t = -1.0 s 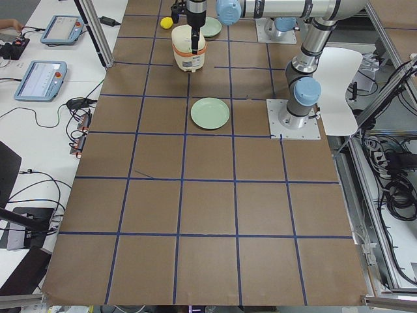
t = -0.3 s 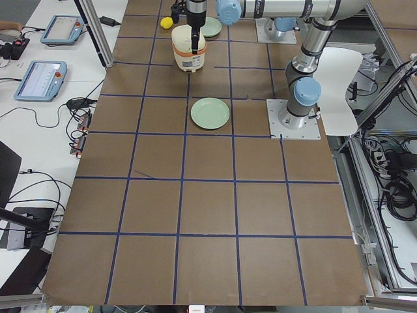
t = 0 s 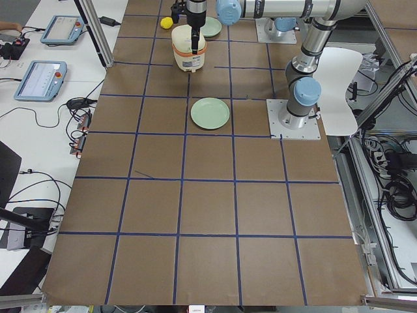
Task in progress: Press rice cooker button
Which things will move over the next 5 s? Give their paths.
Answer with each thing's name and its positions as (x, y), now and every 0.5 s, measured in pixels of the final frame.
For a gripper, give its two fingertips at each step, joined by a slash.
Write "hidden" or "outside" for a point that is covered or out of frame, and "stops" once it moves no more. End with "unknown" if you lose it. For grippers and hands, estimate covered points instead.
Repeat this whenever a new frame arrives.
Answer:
left gripper: outside outside (184, 13)/(184, 12) (184, 16)/(184, 15) (184, 20)/(184, 18) (184, 23)/(184, 21) (184, 26)/(184, 25) (184, 27)/(184, 25) (184, 21)/(184, 20) (184, 18)/(184, 17) outside

